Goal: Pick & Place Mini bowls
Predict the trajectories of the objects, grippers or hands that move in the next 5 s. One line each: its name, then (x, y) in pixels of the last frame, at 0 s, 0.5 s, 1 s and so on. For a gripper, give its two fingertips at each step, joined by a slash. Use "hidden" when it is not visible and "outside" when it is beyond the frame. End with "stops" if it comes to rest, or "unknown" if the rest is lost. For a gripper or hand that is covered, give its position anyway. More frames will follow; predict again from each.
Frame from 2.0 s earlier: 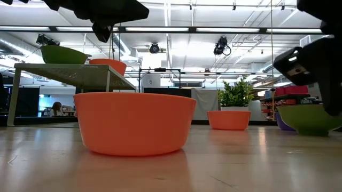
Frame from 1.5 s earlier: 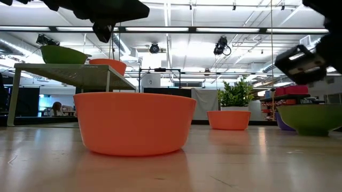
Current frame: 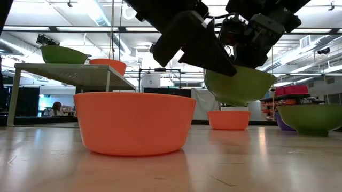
green bowl: (239, 85) (239, 86) (244, 91) (244, 87) (228, 78) (192, 61) (121, 26) (84, 31) (74, 39) (77, 39) (79, 38)
robot's left gripper: (232, 67)/(233, 73) (231, 74)/(231, 75) (228, 77)/(227, 85) (228, 83)/(228, 85) (232, 86)/(232, 86) (196, 43)/(196, 43) (127, 5)/(127, 5) (94, 29)/(95, 29) (89, 35)/(89, 35) stops
robot's right gripper: (226, 82)/(226, 83) (225, 79)/(225, 80) (227, 88)/(226, 88) (223, 84)/(223, 85) (208, 53)/(205, 59) (245, 4)/(236, 14) (270, 48)/(260, 54) (270, 41)/(260, 47) (266, 40)/(256, 46) stops

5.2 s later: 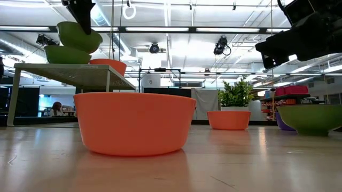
green bowl: (79, 38) (79, 32) (77, 31) (74, 34) (71, 37) (68, 42) (66, 46) (65, 47) (66, 49) stops
robot's left gripper: (89, 34)/(89, 34) (87, 26)/(87, 26) (77, 32)/(77, 32) (78, 33)/(78, 33) (80, 32)/(80, 32) (81, 36)/(81, 36) (77, 43)/(77, 43) (76, 43)/(77, 43) (78, 42)/(80, 43) (80, 44)/(80, 44) (77, 41)/(80, 42)

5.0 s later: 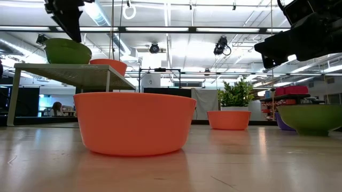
robot's left gripper: (77, 41)/(80, 42) (80, 35)/(80, 35) (79, 36)/(79, 36) (80, 40)/(80, 40) (81, 39)/(81, 39) (76, 43)/(76, 43) (78, 41)/(78, 41) (95, 30)/(95, 30) (181, 21)/(181, 21) (188, 84)/(189, 84) (173, 94)/(181, 94)

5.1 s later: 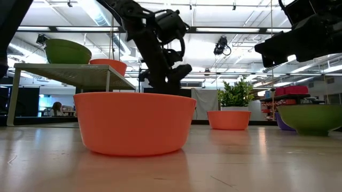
purple bowl: hidden hidden hidden hidden (166, 61) (136, 61) (107, 62) (95, 63) hidden hidden hidden
robot's left gripper: (171, 97)/(179, 98) (170, 111)/(176, 113) (174, 114)/(175, 114) (191, 95)/(191, 95) (178, 35)/(178, 35) (133, 29)/(133, 29) (112, 51)/(112, 51) (109, 61)/(110, 61) (108, 61)/(110, 61) (111, 61)/(111, 61) (130, 37)/(130, 37)
robot's right gripper: (265, 44)/(256, 49) (265, 45)/(256, 50) (265, 45)/(256, 50) (265, 46)/(256, 50) (265, 47)/(256, 51) (266, 51)/(257, 56) (266, 49)/(257, 54) (266, 49)/(257, 54) (266, 49)/(257, 54) (266, 49)/(257, 54) (266, 53)/(257, 57)

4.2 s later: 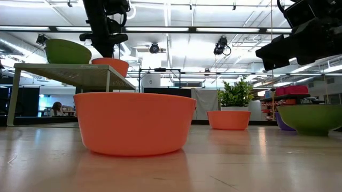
orange bowl: (135, 124) (135, 124) (135, 124) (135, 124) (135, 124) (135, 124) (158, 111) (142, 94) (126, 78) (111, 61) (112, 62)
robot's left gripper: (109, 60)/(111, 61) (112, 55)/(112, 55) (151, 23)/(151, 23) (193, 6)/(194, 4) (102, 84)/(109, 82) (119, 114)/(125, 113) (141, 98)/(141, 97) (146, 16)/(147, 16) (108, 38)/(109, 38) (101, 53)/(102, 53) (100, 54)/(103, 54)

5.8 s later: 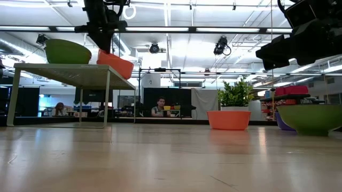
orange bowl: (115, 63) (116, 62) (121, 60) (123, 59) (124, 63) (119, 65) (114, 66) stops
orange bowl: (115, 69) (116, 69) (120, 69) (121, 69) (123, 68) (119, 68) (113, 68) stops
robot's left gripper: (107, 53)/(109, 53) (109, 52)/(114, 51) (111, 53)/(111, 52) (113, 52)/(113, 52) (114, 59)/(114, 58) (105, 60)/(106, 60) (99, 59)/(104, 60) (137, 30)/(142, 27) (196, 34)/(201, 31) (213, 59)/(219, 57) (193, 39)/(199, 39)
robot's right gripper: (266, 51)/(257, 55) (266, 51)/(257, 55) (265, 51)/(256, 55) (266, 51)/(257, 55) (266, 51)/(257, 55) (266, 52)/(257, 56) (266, 52)/(257, 56) (265, 50)/(256, 54) (257, 66)/(252, 69) (306, 85)/(297, 89) (316, 109)/(303, 110)

